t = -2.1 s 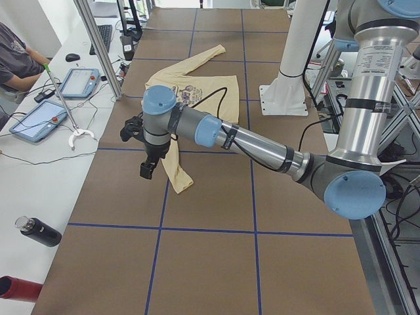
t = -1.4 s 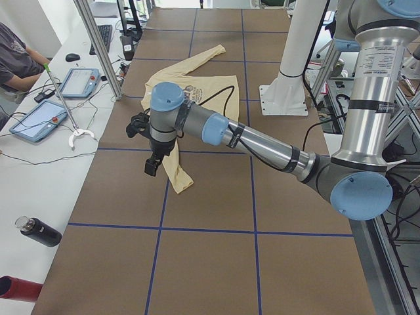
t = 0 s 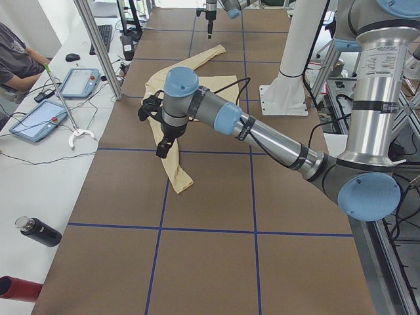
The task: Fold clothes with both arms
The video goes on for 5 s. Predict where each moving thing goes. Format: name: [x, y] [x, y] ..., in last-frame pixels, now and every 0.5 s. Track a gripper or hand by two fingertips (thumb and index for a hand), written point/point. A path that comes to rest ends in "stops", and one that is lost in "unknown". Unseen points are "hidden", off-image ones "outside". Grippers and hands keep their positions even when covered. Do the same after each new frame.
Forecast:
robot's left gripper: [163, 156]/[175, 138] [164, 153]/[176, 135] [165, 152]/[176, 133] [165, 152]/[176, 133] [165, 152]/[176, 133] [167, 150]/[177, 131] [169, 148]/[178, 129] stops
robot's right gripper: [210, 39]/[211, 35] [216, 44]/[217, 39] [219, 44]/[220, 41] [219, 45]/[220, 42] [220, 45]/[220, 44] [220, 46]/[220, 46] [219, 46]/[219, 46] [216, 46]/[219, 43] [216, 46]/[219, 43] [217, 47]/[219, 45] [220, 46]/[220, 46]

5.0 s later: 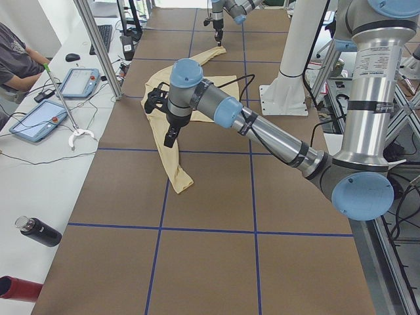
robot's left gripper: [170, 146]/[179, 127] [170, 145]/[179, 127] [170, 144]/[179, 125] [170, 143]/[180, 125] [169, 143]/[179, 125] [168, 143]/[178, 125] [168, 141]/[178, 123] [171, 143]/[179, 125] [168, 162]/[176, 144] [176, 172]/[183, 156] [178, 189]/[184, 177]
robot's right gripper: [220, 46]/[220, 46] [210, 47]/[210, 47] [184, 51]/[184, 51] [163, 73]/[163, 73] [162, 91]/[162, 91] [167, 93]/[167, 93] [163, 103]/[165, 101] [158, 103]/[165, 98] [168, 86]/[174, 81] [178, 64]/[182, 60] [180, 61]/[184, 57]

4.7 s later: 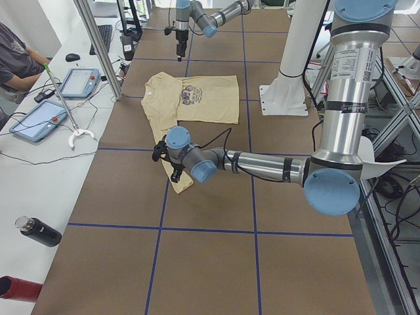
yellow long-sleeve shirt: [187, 110] [187, 110] [187, 110] [187, 110] [187, 110] [187, 110] [187, 110] [186, 110] [187, 107] [187, 104] [188, 100]
robot's left gripper: [177, 179]/[184, 164] [179, 193]/[183, 182] [176, 194]/[179, 185] [174, 194]/[178, 186] [174, 195]/[177, 186] [175, 195]/[179, 187] [177, 195]/[179, 188] [177, 189]/[178, 188] [173, 150]/[173, 150] [175, 92]/[175, 92] [177, 66]/[177, 66]
robot's right gripper: [180, 62]/[183, 58] [180, 61]/[184, 57] [181, 61]/[184, 57] [181, 62]/[184, 58] [182, 63]/[185, 59] [182, 64]/[185, 59] [182, 64]/[185, 59] [182, 64]/[185, 59] [183, 56]/[185, 51] [185, 47]/[186, 42] [185, 45]/[186, 40]

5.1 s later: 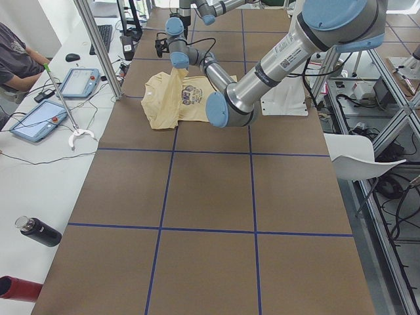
person's hand: [48, 62]/[51, 65] [48, 62]/[51, 65] [48, 62]/[51, 65] [48, 62]/[51, 65] [48, 62]/[51, 65] [48, 62]/[51, 65] [43, 56]/[46, 59] [28, 39]/[30, 38] [13, 21]/[14, 17] [1, 7]/[1, 1] [0, 10]/[0, 3]
robot's left gripper: [178, 63]/[178, 63] [178, 60]/[178, 60] [179, 61]/[179, 61] [180, 62]/[178, 52] [186, 71]/[184, 59] [191, 89]/[193, 77] [195, 102]/[197, 90] stops
robot's right gripper: [185, 45]/[186, 40] [185, 45]/[186, 40] [186, 45]/[186, 40] [185, 46]/[186, 41] [189, 54]/[192, 50] [203, 60]/[209, 58] [222, 69]/[229, 66] [228, 76]/[235, 72] stops

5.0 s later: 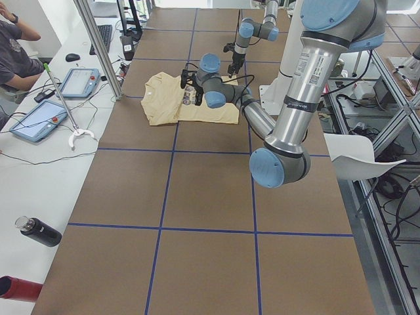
person's hand: [0, 10]/[0, 3] [0, 10]/[0, 4] [0, 11]/[0, 4] [0, 11]/[0, 5] [0, 11]/[0, 5] [6, 17]/[7, 12] [19, 31]/[21, 29] [32, 44]/[36, 45] [39, 52]/[43, 54] [42, 56]/[45, 59] [45, 60]/[48, 63]
robot's left gripper: [196, 104]/[198, 91] [196, 103]/[198, 91] [197, 103]/[198, 91] [214, 105]/[212, 93] [228, 112]/[225, 102] [235, 120]/[232, 111] [236, 124]/[234, 115] [237, 125]/[234, 117] [236, 123]/[235, 121] [237, 117]/[237, 117] [243, 108]/[243, 108]
robot's right gripper: [230, 78]/[236, 74] [232, 78]/[236, 75] [234, 75]/[234, 75] [234, 72]/[234, 72] [234, 72]/[234, 72] [234, 72]/[234, 72] [234, 72]/[234, 72] [234, 72]/[234, 72] [234, 72]/[234, 72] [234, 72]/[234, 72] [237, 67]/[237, 66]

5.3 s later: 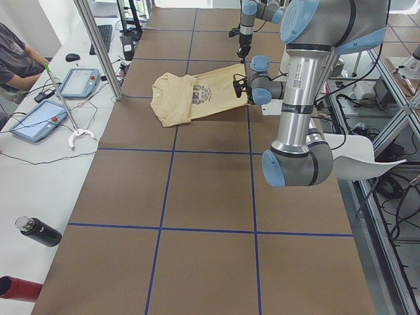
yellow long-sleeve shirt: [196, 94] [197, 95] [198, 96] [197, 96] [193, 97] [189, 97] [186, 98] stops
robot's left gripper: [249, 103]/[248, 103] [254, 94]/[254, 93] [250, 92]/[250, 92] [227, 94]/[227, 94] [200, 98]/[200, 98] [183, 106]/[183, 105] [175, 112]/[175, 111] [172, 120]/[172, 119] [172, 122]/[172, 122] [171, 124]/[171, 121] [167, 125]/[167, 119]
robot's right gripper: [242, 64]/[242, 64] [248, 56]/[248, 56] [240, 54]/[240, 54] [220, 57]/[220, 57] [198, 56]/[198, 56] [182, 60]/[183, 60] [174, 67]/[174, 67] [171, 70]/[171, 70] [170, 71]/[170, 71] [169, 70]/[169, 70] [164, 71]/[169, 67]

